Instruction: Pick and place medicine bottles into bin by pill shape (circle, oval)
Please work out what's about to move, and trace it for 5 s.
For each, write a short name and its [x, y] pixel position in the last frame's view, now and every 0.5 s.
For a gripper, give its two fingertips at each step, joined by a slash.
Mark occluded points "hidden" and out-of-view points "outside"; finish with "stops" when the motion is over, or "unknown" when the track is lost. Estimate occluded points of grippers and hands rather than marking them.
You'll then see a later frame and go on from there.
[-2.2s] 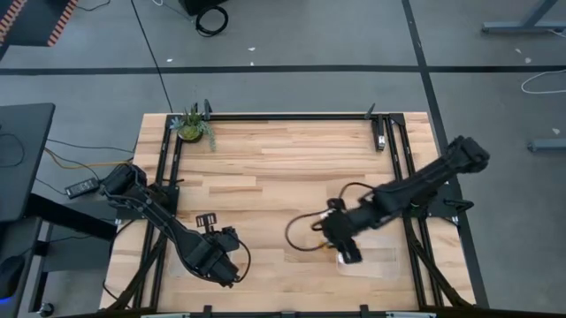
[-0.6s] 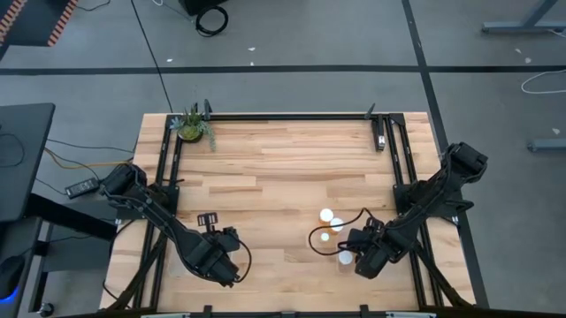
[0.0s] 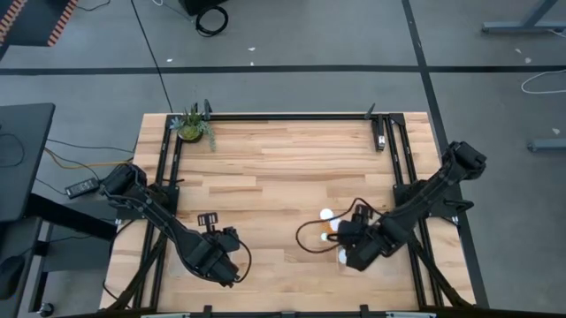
large amber pill bottle: hidden [360, 250] [360, 250] [360, 250] [360, 250] [360, 250] [360, 250] [360, 250] [356, 247] [351, 243] [350, 242]
large amber pill bottle: [325, 217] hidden hidden hidden hidden [324, 214] [341, 231] [365, 250] [373, 252] stops
robot's right gripper: [344, 246]/[348, 228] [328, 228]/[332, 211] [323, 222]/[329, 203] [324, 224]/[330, 204] [325, 222]/[328, 209] [325, 219]/[328, 207] [340, 235]/[341, 221] [373, 254]/[376, 240] [379, 258]/[384, 245] [377, 256]/[384, 244] [379, 264]/[388, 252]

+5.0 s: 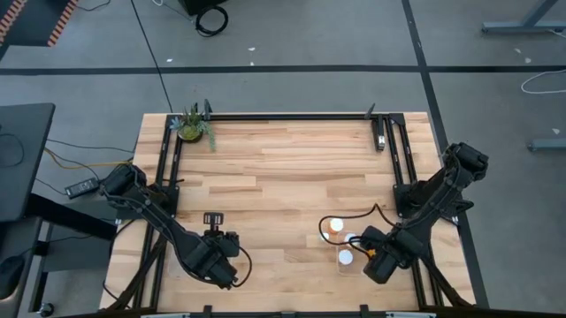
robot's right gripper: [379, 264]/[388, 252] [374, 269]/[382, 257] [366, 266]/[374, 253] [364, 264]/[373, 250] [347, 241]/[355, 228] [333, 230]/[340, 217] [332, 229]/[338, 213] [331, 230]/[339, 213] [332, 235]/[339, 217] [334, 233]/[339, 219] [329, 232]/[333, 219]

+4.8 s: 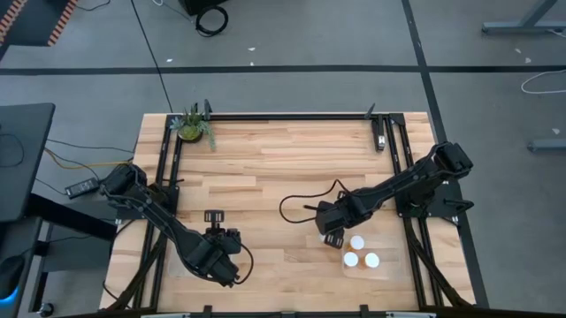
robot's left gripper: [222, 235]/[222, 236] [222, 235]/[222, 236] [222, 236]/[222, 237] [221, 236]/[221, 238] [221, 236]/[221, 237] [222, 236]/[222, 237] [248, 227]/[248, 232] [267, 218]/[267, 225] [287, 221]/[287, 233] [304, 227]/[303, 238] [319, 224]/[319, 239]
robot's right gripper: [331, 230]/[335, 218] [335, 250]/[338, 236] [376, 275]/[382, 261] [389, 274]/[396, 262] [383, 272]/[389, 260] [379, 270]/[387, 257] [383, 264]/[393, 250] [358, 230]/[365, 216] [340, 222]/[343, 207] [340, 228]/[341, 216] [335, 231]/[335, 219]

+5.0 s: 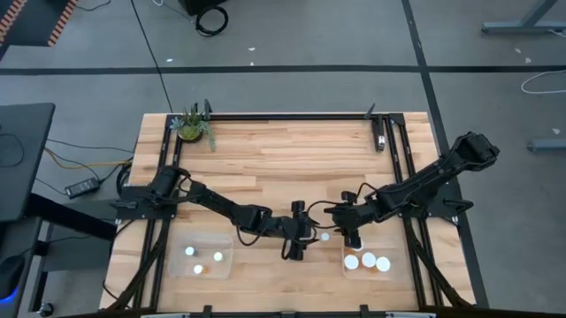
small white-capped bottle: [324, 238] [324, 238] [324, 238] [324, 238] [324, 238] [323, 235] [318, 231] [314, 226] [313, 224] [312, 226] [312, 230]
robot's left gripper: [319, 224]/[319, 239] [328, 226]/[328, 241] [330, 226]/[330, 241] [328, 228]/[329, 246] [328, 230]/[328, 244] [329, 231]/[329, 238] [321, 240]/[320, 247] [312, 232]/[311, 242] [322, 217]/[319, 229] [317, 223]/[313, 232] [314, 227]/[310, 237]
robot's right gripper: [335, 231]/[335, 219] [338, 219]/[339, 207] [342, 213]/[343, 201] [341, 211]/[342, 199] stops

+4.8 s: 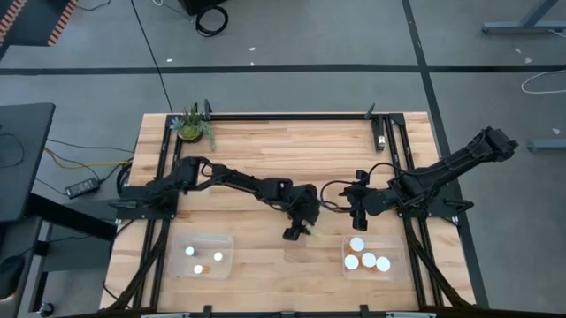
small white-capped bottle: [312, 230] [311, 231] [302, 233] [275, 242] hidden hidden [201, 259] [202, 259] [203, 260] stops
robot's left gripper: [313, 227]/[310, 236] [314, 229]/[311, 236] [306, 231]/[303, 238] [273, 239]/[271, 247] [237, 251]/[238, 259] [199, 252]/[202, 260] [200, 255]/[203, 262] [200, 257]/[202, 264] [205, 256]/[207, 264] [201, 256]/[203, 264] [206, 256]/[208, 263]

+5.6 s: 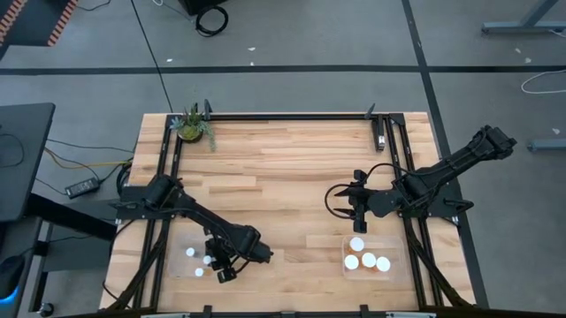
robot's left gripper: [206, 258]/[208, 266] [208, 258]/[210, 266] [207, 258]/[209, 266] [204, 259]/[206, 266] [208, 258]/[209, 266] [208, 256]/[211, 267] [202, 253]/[206, 267] [204, 249]/[207, 263] [239, 224]/[239, 232] [239, 210]/[239, 211] [230, 197]/[230, 197]
robot's right gripper: [335, 209]/[335, 196] [335, 209]/[335, 196] [335, 209]/[335, 196] [335, 209]/[335, 196] [335, 209]/[335, 196] [335, 209]/[335, 196] [335, 209]/[335, 196] [335, 209]/[335, 196] [334, 209]/[335, 196] [326, 212]/[324, 198] [319, 196]/[316, 181]

